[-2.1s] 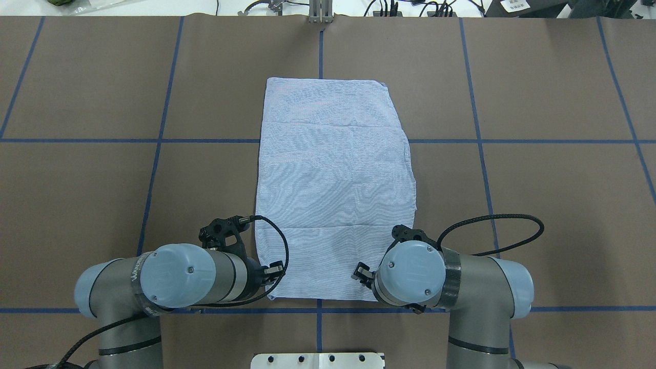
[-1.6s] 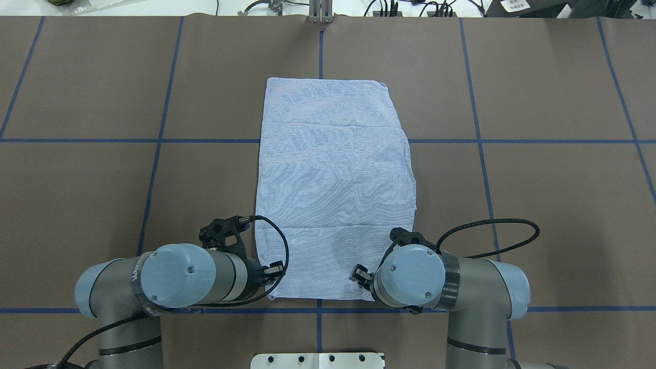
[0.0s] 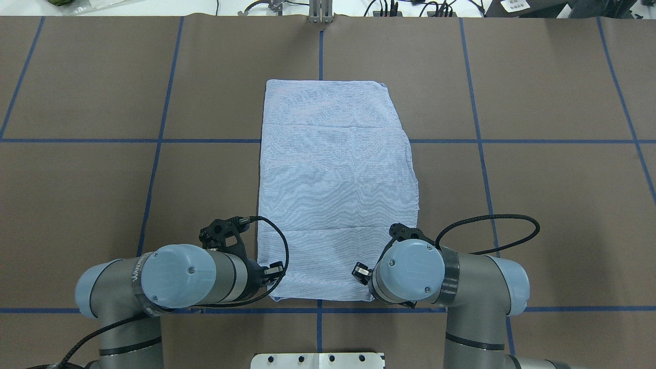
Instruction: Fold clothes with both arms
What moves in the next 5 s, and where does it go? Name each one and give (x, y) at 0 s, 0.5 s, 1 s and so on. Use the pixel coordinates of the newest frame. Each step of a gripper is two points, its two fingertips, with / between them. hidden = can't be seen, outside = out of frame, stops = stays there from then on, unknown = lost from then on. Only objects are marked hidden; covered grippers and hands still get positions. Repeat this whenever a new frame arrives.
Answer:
light blue striped shirt: (334, 192) (335, 192) (335, 192) (334, 197) (328, 219) (323, 241) (322, 234) (324, 214) (323, 201) (322, 195) (322, 191)
robot's left gripper: (270, 279)/(270, 279) (269, 279)/(269, 278) (273, 279)/(273, 279) (277, 283)/(277, 283) (272, 300)/(273, 300) (264, 322)/(264, 322) (254, 311)/(254, 311) (260, 250)/(260, 250) (254, 194)/(255, 194) (257, 167)/(257, 167) (259, 151)/(259, 151)
robot's right gripper: (373, 286)/(385, 293) (378, 284)/(380, 285) (374, 281)/(376, 282) (373, 282)/(376, 283) (369, 298)/(371, 300) (366, 315)/(369, 316) (373, 284)/(375, 286) (371, 241)/(374, 243) (365, 197)/(368, 198) (355, 160)/(358, 162) (346, 145)/(348, 147)

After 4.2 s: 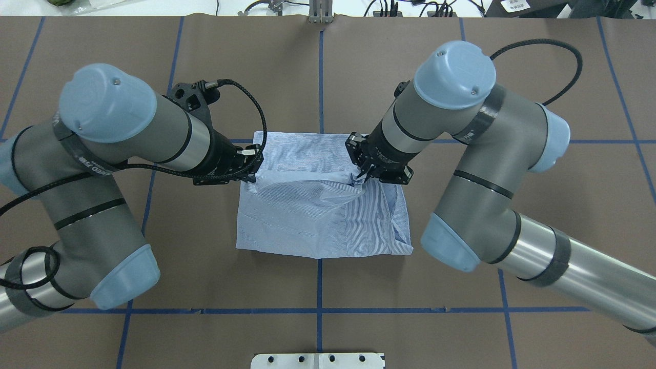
robot's left gripper: (252, 178)/(252, 178) (260, 160)/(260, 160) (260, 146)/(260, 146) (260, 144)/(261, 143) (261, 143)/(261, 143) (261, 143)/(263, 142) (234, 129)/(259, 117) (208, 122)/(242, 106) (192, 113)/(226, 98) stops
robot's right gripper: (361, 177)/(364, 179) (349, 153)/(352, 155) (348, 142)/(351, 143) (353, 142)/(356, 143) (357, 144)/(359, 145) (352, 142)/(361, 148) (341, 128)/(372, 148) (328, 141)/(364, 154) (323, 154)/(359, 156) (329, 142)/(364, 137) (337, 124)/(371, 117)

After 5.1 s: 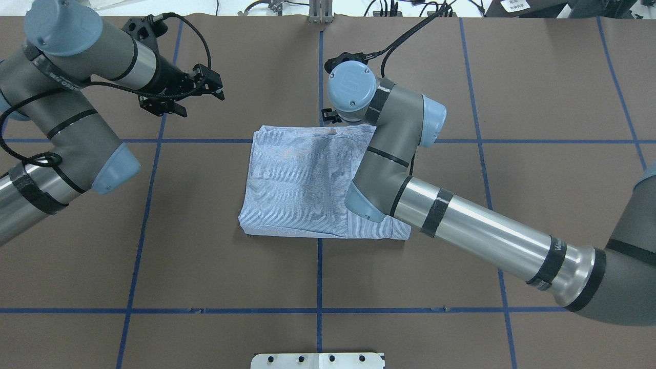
robot's left gripper: (187, 112)/(221, 97) (146, 82)/(181, 73) (33, 67)/(70, 73) outside outside outside outside outside outside outside outside
robot's right gripper: (339, 119)/(374, 112) (381, 74)/(417, 67) (526, 50)/(566, 40) outside outside outside outside outside outside outside outside

